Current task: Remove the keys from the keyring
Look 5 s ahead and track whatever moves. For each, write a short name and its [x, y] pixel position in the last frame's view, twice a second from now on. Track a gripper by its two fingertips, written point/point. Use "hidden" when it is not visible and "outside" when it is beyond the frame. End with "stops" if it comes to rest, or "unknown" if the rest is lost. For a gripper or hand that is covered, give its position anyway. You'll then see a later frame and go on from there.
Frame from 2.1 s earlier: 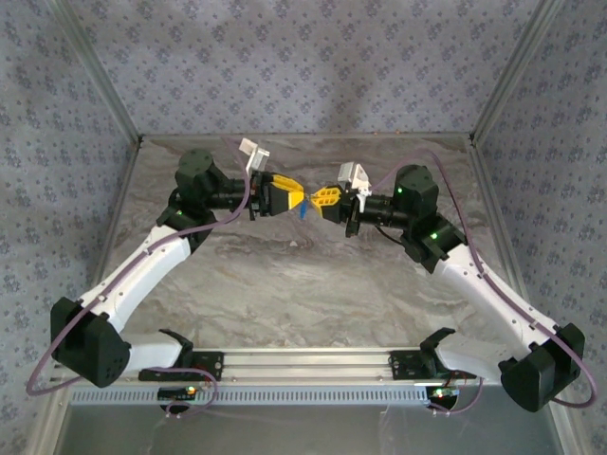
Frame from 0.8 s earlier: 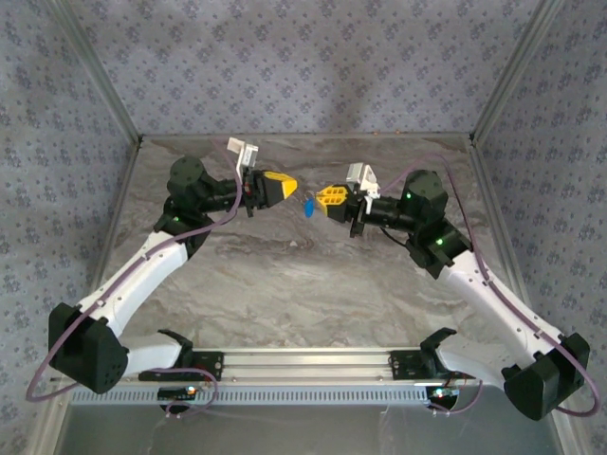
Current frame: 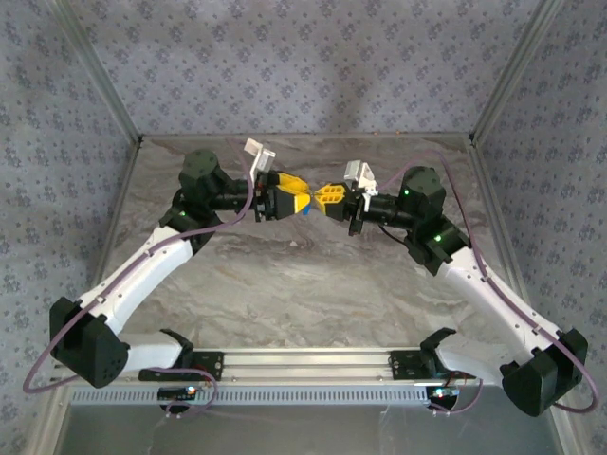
robot's left gripper: [308, 189]/[309, 198] [309, 194]/[309, 194] [303, 190]/[303, 191] [287, 175]/[289, 181] [299, 184]/[300, 194] [302, 192]/[303, 199] [304, 196]/[304, 197] [296, 187]/[296, 188] [289, 178]/[292, 186] [304, 187]/[306, 197] [308, 196]/[308, 197]

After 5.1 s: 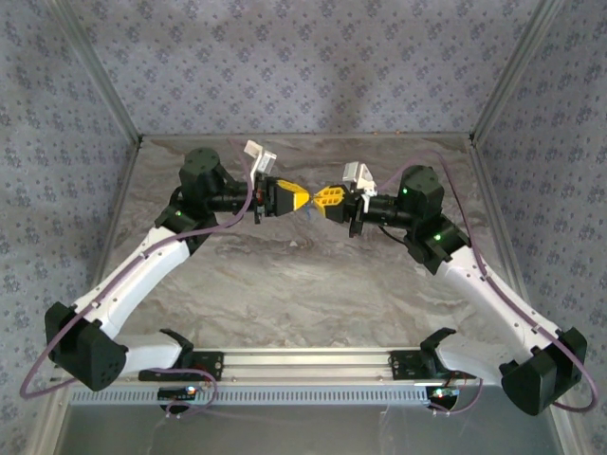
blue key tag with metal keyring: [308, 209] [303, 208] [295, 205] [291, 209] [299, 221] [296, 219] [300, 219] [304, 218] [305, 219] [305, 219] [297, 201]
robot's left gripper: [308, 196]/[308, 197] [304, 190]/[304, 190] [300, 187]/[300, 187] [299, 187]/[299, 187] [289, 179]/[292, 184] [287, 184]/[291, 194] [297, 191]/[295, 202] [307, 203]/[302, 215] [308, 210]/[307, 213] [305, 206]/[305, 207] [295, 187]/[295, 187]
robot's right gripper: [314, 201]/[314, 200] [311, 202]/[311, 202] [299, 208]/[299, 207] [295, 209]/[295, 208] [302, 219]/[302, 218] [312, 215]/[312, 214] [311, 213]/[311, 212] [311, 212]/[311, 211] [311, 210]/[312, 209] [314, 208]/[314, 207] [308, 222]/[309, 221]

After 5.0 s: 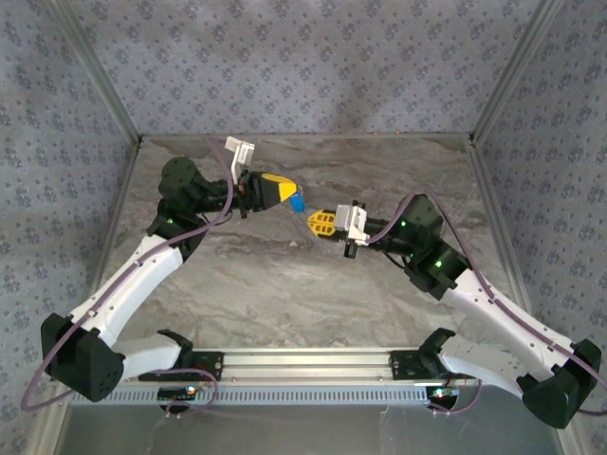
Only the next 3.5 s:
blue key tag with metal keyring: [297, 201] [283, 205] [265, 238] [257, 246] stops
robot's left gripper: [295, 186]/[295, 187] [280, 192]/[280, 192] [264, 230]/[265, 230] [250, 231]/[262, 229] [240, 225]/[258, 225] [240, 226]/[257, 227] [215, 220]/[248, 217] [160, 235]/[193, 228]
robot's right gripper: [308, 222]/[308, 222] [316, 228]/[316, 227] [327, 244]/[327, 244] [339, 235]/[339, 234] [344, 233]/[345, 233] [347, 229]/[354, 230] [375, 211]/[407, 215] [413, 227]/[447, 229]

